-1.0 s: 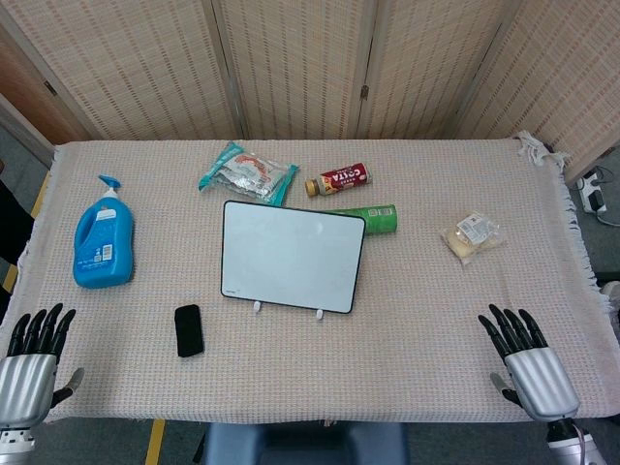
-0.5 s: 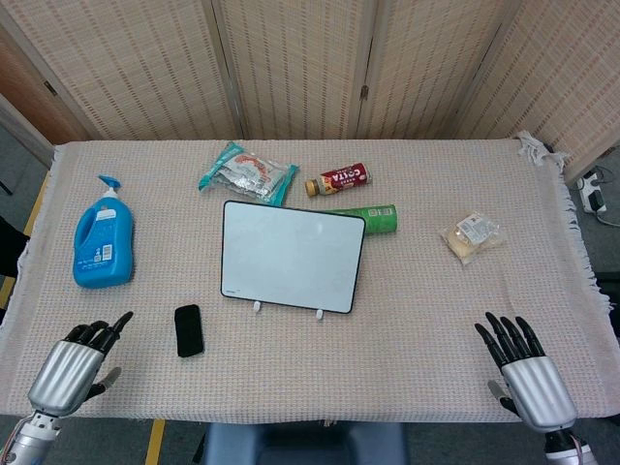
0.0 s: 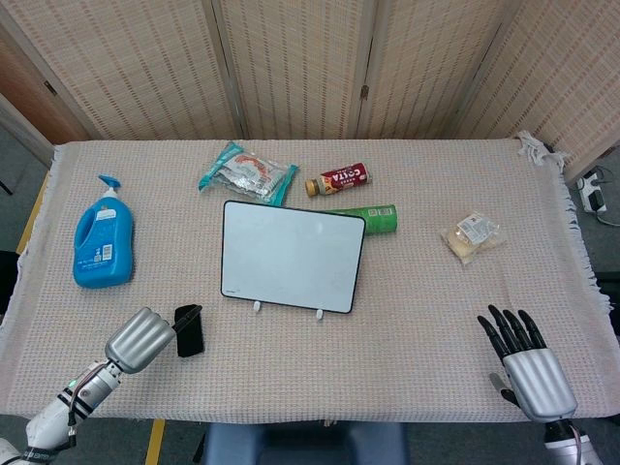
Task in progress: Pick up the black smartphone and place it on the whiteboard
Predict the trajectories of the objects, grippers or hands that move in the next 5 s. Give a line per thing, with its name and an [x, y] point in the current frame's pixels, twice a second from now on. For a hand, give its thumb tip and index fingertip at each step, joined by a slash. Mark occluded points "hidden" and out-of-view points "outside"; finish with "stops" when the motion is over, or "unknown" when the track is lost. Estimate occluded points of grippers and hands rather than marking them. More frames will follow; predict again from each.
black smartphone: [189, 330] [189, 330] [189, 330] [190, 330] [189, 328] [191, 313] [202, 290] [242, 281] [262, 276] [273, 275] [279, 279]
left robot hand: [169, 346]/[201, 307] [179, 350]/[208, 316] [185, 352]/[213, 326] [185, 351]/[206, 330] [184, 349]/[207, 329] [185, 332]/[205, 310] [200, 307]/[214, 280] [243, 298]/[258, 273] [264, 294]/[279, 269] [275, 293]/[292, 269] [281, 297]/[296, 264]

